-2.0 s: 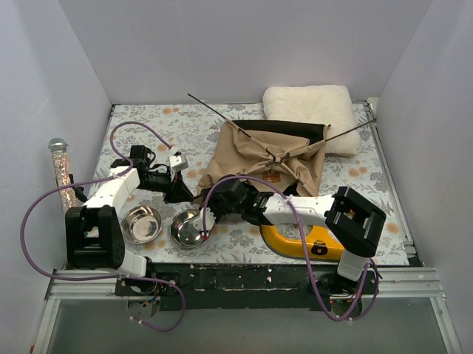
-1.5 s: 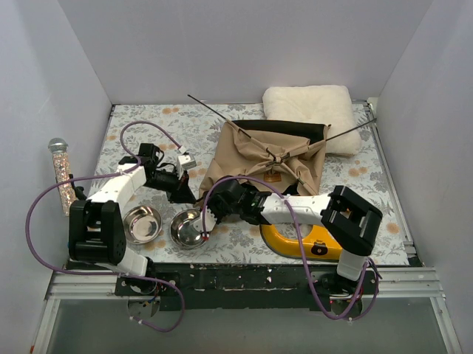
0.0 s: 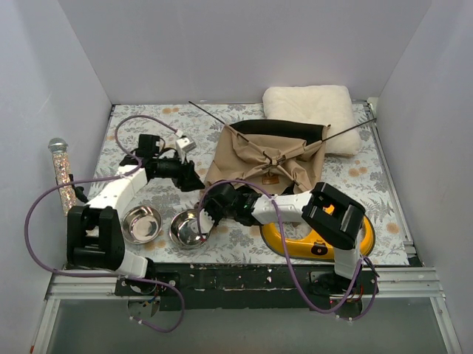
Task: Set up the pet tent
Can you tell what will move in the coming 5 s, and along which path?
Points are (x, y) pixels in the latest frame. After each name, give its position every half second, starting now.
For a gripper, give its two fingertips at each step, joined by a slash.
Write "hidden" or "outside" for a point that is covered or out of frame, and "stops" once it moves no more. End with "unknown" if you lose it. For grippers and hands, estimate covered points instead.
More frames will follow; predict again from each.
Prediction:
robot's left gripper: (199, 178)/(205, 186) (174, 175)/(179, 183) (180, 180)/(184, 189) (187, 172)/(190, 181) (190, 177)/(190, 178) (191, 174)/(191, 175) (196, 181)/(196, 182) (186, 177)/(192, 187) (167, 157)/(180, 168) (164, 139)/(179, 147) (177, 119)/(193, 131)
robot's right gripper: (205, 197)/(205, 197) (200, 174)/(200, 174) (199, 163)/(199, 163) (200, 165)/(200, 165) (200, 166)/(200, 166) (201, 164)/(201, 164) (203, 174)/(203, 174) (204, 182)/(204, 182) (203, 189)/(197, 172) (202, 192)/(198, 172) (230, 144)/(239, 126)

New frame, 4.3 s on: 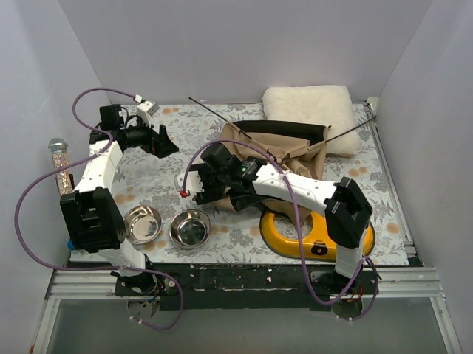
tan fabric pet tent with black poles: (269, 165) (268, 166) (268, 166) (268, 166) (268, 166) (266, 163) (270, 147) (277, 125) (279, 99) (267, 103) (256, 108)
stainless steel bowl: (190, 228) (190, 228) (190, 228) (190, 228) (190, 228) (190, 227) (195, 221) (219, 199) (210, 205) (212, 209) (214, 212)
robot's left gripper: (164, 140)/(179, 149) (166, 131)/(182, 140) (198, 115)/(211, 131) (217, 116)/(229, 133) (217, 120)/(228, 137) (217, 117)/(229, 134) (220, 93)/(233, 109) (221, 74)/(235, 92) (202, 117)/(217, 134) (195, 63)/(210, 82) outside/(190, 17)
robot's right gripper: (205, 195)/(201, 176) (200, 180)/(199, 159) (309, 125)/(328, 122) (333, 143)/(347, 149) (320, 143)/(329, 152) (318, 141)/(318, 141) (318, 100)/(318, 100) (312, 70)/(312, 70) (306, 43)/(306, 43) (286, 53)/(286, 53) (247, 67)/(247, 67)

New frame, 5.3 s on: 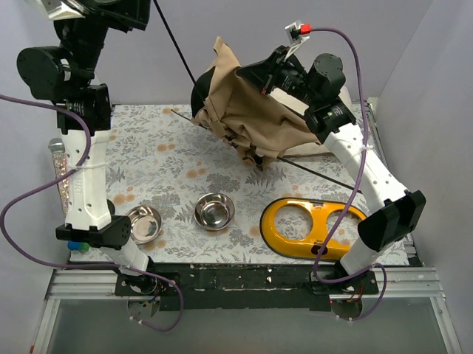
tan fabric pet tent with black poles: (250, 110) (242, 119) (240, 129) (235, 155) (210, 170) (210, 170) (210, 170) (212, 168) (218, 163) (223, 158) (229, 150)
robot's left gripper: outside outside outside (151, 44)/(153, 46) (169, 65)/(171, 67) (174, 70)/(175, 72) (175, 72)/(176, 74) (174, 73)/(176, 75) (164, 83)/(166, 85) (166, 112)/(168, 114) (162, 83)/(166, 87)
robot's right gripper: (238, 69)/(238, 69) (227, 82)/(227, 82) (212, 99)/(212, 99) (207, 132)/(208, 131) (200, 126)/(209, 106) (167, 134)/(174, 116) (153, 134)/(157, 114) (153, 136)/(153, 136) (161, 121)/(161, 121) (173, 115)/(173, 115) (184, 91)/(184, 91)

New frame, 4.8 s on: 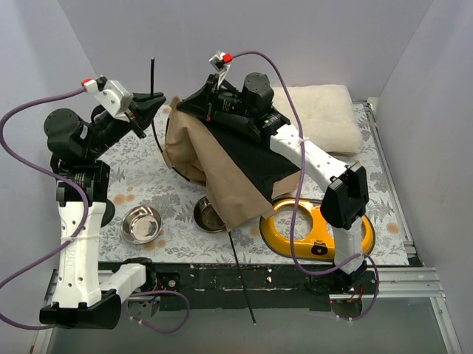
tan fabric pet tent with black poles: (225, 155) (232, 144) (233, 140) (232, 141) (232, 142) (231, 140) (232, 142) (234, 145) (236, 147) (233, 156) (240, 153)
robot's left gripper: (164, 94)/(166, 96) (150, 63)/(170, 85) (93, 26)/(128, 41) (44, 1)/(78, 7) (47, 27)/(73, 28) (38, 32)/(69, 29) outside/(21, 31) (25, 36)/(34, 28) (69, 31)/(72, 31) (133, 82)/(135, 83) (170, 112)/(171, 114)
robot's right gripper: (178, 104)/(178, 104) (186, 85)/(186, 85) (187, 82)/(187, 82) (185, 84)/(185, 84) (185, 85)/(185, 85) (185, 84)/(185, 84) (188, 85)/(188, 85) (191, 88)/(191, 88) (191, 91)/(191, 91) (182, 105)/(182, 105) (183, 104)/(183, 104)

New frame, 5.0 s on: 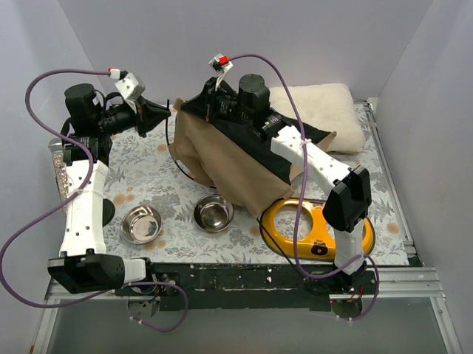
tan fabric pet tent with black poles: (240, 153) (252, 145) (257, 140) (260, 137) (260, 136) (261, 136) (261, 136) (261, 137) (263, 138) (267, 140) (270, 143)
robot's left gripper: (171, 113)/(172, 114) (176, 124)/(176, 125) (183, 128)/(184, 129) (188, 130)/(188, 131) (188, 130)/(189, 130) (188, 130)/(189, 131) (189, 130)/(190, 131) (190, 131)/(191, 132) (190, 131)/(191, 132) (192, 133)/(193, 134) (198, 139)/(199, 140)
robot's right gripper: (183, 104)/(183, 104) (185, 105)/(185, 105) (186, 107)/(186, 107) (187, 108)/(187, 108) (187, 109)/(187, 109) (188, 110)/(188, 110) (188, 109)/(188, 109) (189, 111)/(189, 111) (189, 113)/(189, 113) (192, 119)/(192, 119) (194, 124)/(194, 124)

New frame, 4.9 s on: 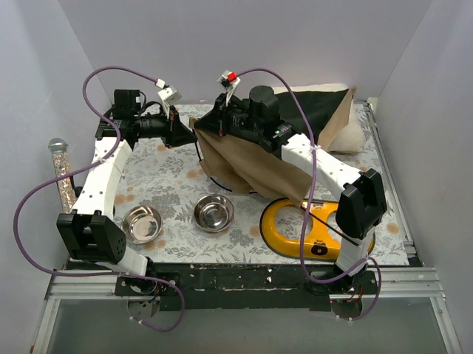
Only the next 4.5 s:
tan fabric pet tent with black poles: (270, 142) (273, 146) (253, 150) (226, 132) (218, 120) (207, 114) (202, 109) (200, 103) (200, 98) (210, 92)
robot's left gripper: (198, 139)/(198, 139) (198, 135)/(199, 136) (176, 105)/(192, 121) (165, 108)/(181, 124) (174, 113)/(175, 114) (155, 81)/(156, 81) (147, 78)/(148, 77) (145, 73)/(145, 71) (147, 69)/(148, 67) (158, 67)/(162, 56)
robot's right gripper: (194, 124)/(194, 124) (198, 128)/(198, 128) (199, 93)/(199, 93) (206, 53)/(206, 53) (209, 49)/(219, 36) outside outside (216, 149)/(224, 126) (194, 171)/(200, 150) (201, 149)/(201, 149)

